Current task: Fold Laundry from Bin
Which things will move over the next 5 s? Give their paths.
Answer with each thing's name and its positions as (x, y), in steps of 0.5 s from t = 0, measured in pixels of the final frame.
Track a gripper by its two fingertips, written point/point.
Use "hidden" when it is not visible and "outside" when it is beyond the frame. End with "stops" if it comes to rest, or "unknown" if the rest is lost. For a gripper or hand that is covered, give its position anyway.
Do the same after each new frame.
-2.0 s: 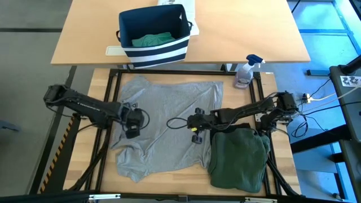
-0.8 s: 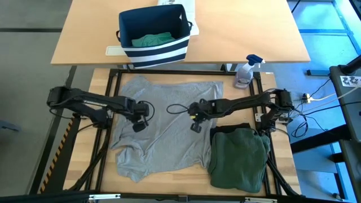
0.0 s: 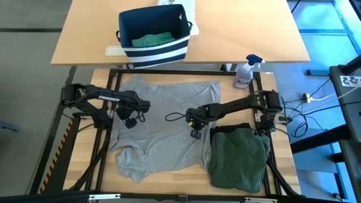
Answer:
grey t-shirt: (164, 126) (167, 125) (167, 125) (167, 125) (167, 125) (167, 125) (167, 125) (167, 125) (167, 124) (168, 122) (169, 120)
robot's left gripper: (120, 117)/(120, 117) (118, 115)/(118, 115) (132, 146)/(132, 146) (134, 170)/(133, 173) (136, 168)/(132, 177) (139, 167)/(135, 175) (138, 167)/(134, 175) (139, 170)/(139, 170) (138, 168)/(138, 168) (128, 150)/(128, 150) (122, 136)/(122, 136)
robot's right gripper: (194, 127)/(194, 127) (202, 124)/(202, 124) (199, 120)/(199, 120) (195, 121)/(195, 121) (193, 121)/(194, 121) (193, 121)/(194, 121) (193, 121)/(193, 121) (192, 123)/(192, 122) (193, 135)/(193, 135) (200, 155)/(200, 153) (199, 168)/(198, 158)

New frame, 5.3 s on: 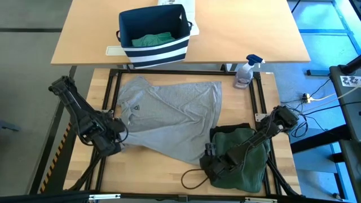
robot's right gripper: (204, 168)/(203, 157) (204, 169)/(204, 159) (205, 168)/(205, 158) (205, 172)/(205, 163) (204, 169)/(204, 163) (204, 169)/(204, 163) (204, 167)/(204, 166) (201, 161)/(201, 161) (198, 159)/(198, 159) (188, 160)/(188, 160) (189, 157)/(189, 157)

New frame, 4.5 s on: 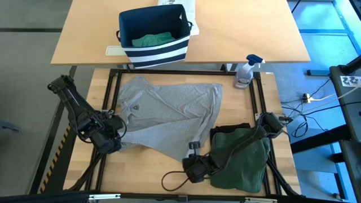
grey t-shirt: (169, 118) (169, 118) (169, 118) (168, 116) (167, 114) (168, 111) (168, 106) (167, 103) (167, 100) stops
robot's left gripper: (119, 134)/(119, 134) (120, 136)/(120, 136) (122, 138)/(122, 138) (124, 144)/(124, 144) (129, 150)/(129, 150) (135, 119)/(135, 119) (127, 88)/(127, 88) (120, 79)/(120, 79) (120, 75)/(120, 76) (118, 69)/(120, 75) (124, 60)/(128, 68)
robot's right gripper: (188, 160)/(188, 160) (189, 157)/(189, 157) (192, 153)/(192, 153) (202, 139)/(202, 139) (209, 128)/(209, 128) (220, 102)/(220, 102) (224, 84)/(224, 84) (218, 81)/(218, 81) (218, 81)/(218, 81) (217, 83)/(221, 79) (219, 78)/(224, 73)

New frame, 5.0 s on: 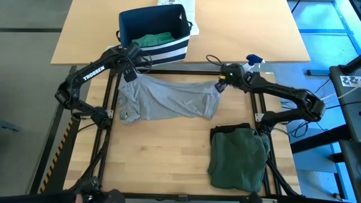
grey t-shirt: (167, 99) (167, 100) (167, 100) (167, 100) (167, 100) (167, 100) (168, 100) (167, 106) (167, 112) (166, 116) (166, 117)
robot's left gripper: (124, 60)/(127, 68) (125, 59)/(129, 68) (132, 70)/(135, 79) (133, 100)/(137, 107) (130, 110)/(134, 117) (132, 112)/(136, 119) (133, 113)/(135, 116) (126, 114)/(126, 114) (114, 131)/(114, 132) (114, 134)/(117, 136) (133, 131)/(136, 134)
robot's right gripper: (219, 78)/(224, 74) (217, 79)/(222, 74) (211, 84)/(215, 79) (201, 101)/(204, 94) (194, 109)/(196, 102) (188, 111)/(189, 105) (183, 114)/(185, 108) (191, 122)/(192, 117) (196, 129)/(197, 123) stops

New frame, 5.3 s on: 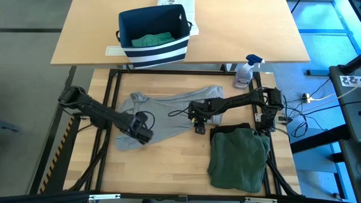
robot's left gripper: (136, 126)/(138, 128) (137, 126)/(140, 129) (131, 126)/(137, 130) (132, 125)/(134, 126) (119, 121)/(119, 121) (119, 118)/(120, 118) (124, 109)/(127, 111) (152, 123)/(154, 126) (145, 134)/(147, 137) (131, 133)/(133, 136) (137, 129)/(139, 132)
robot's right gripper: (197, 129)/(197, 123) (196, 129)/(196, 123) (196, 128)/(196, 122) (195, 128)/(196, 122) (195, 128)/(196, 122) (195, 129)/(196, 123) (196, 128)/(196, 122) (207, 118)/(208, 112) (219, 120)/(220, 114) (229, 117)/(232, 111) (225, 110)/(228, 104)

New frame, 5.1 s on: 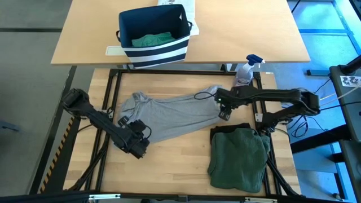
robot's left gripper: (137, 126)/(140, 129) (132, 134)/(134, 137) (126, 133)/(128, 137) (120, 147)/(121, 155) (121, 142)/(122, 152) (122, 137)/(123, 145) (128, 138)/(128, 138) (139, 132)/(139, 132) (137, 134)/(137, 134) (138, 135)/(138, 135) (141, 137)/(141, 137)
robot's right gripper: (223, 109)/(226, 103) (215, 107)/(218, 102) (206, 112)/(208, 106) (197, 117)/(199, 111) (197, 117)/(199, 110) (195, 117)/(197, 110) (185, 122)/(186, 114) (176, 129)/(176, 121) (153, 142)/(153, 134) (145, 144)/(145, 130) (146, 145)/(146, 133)

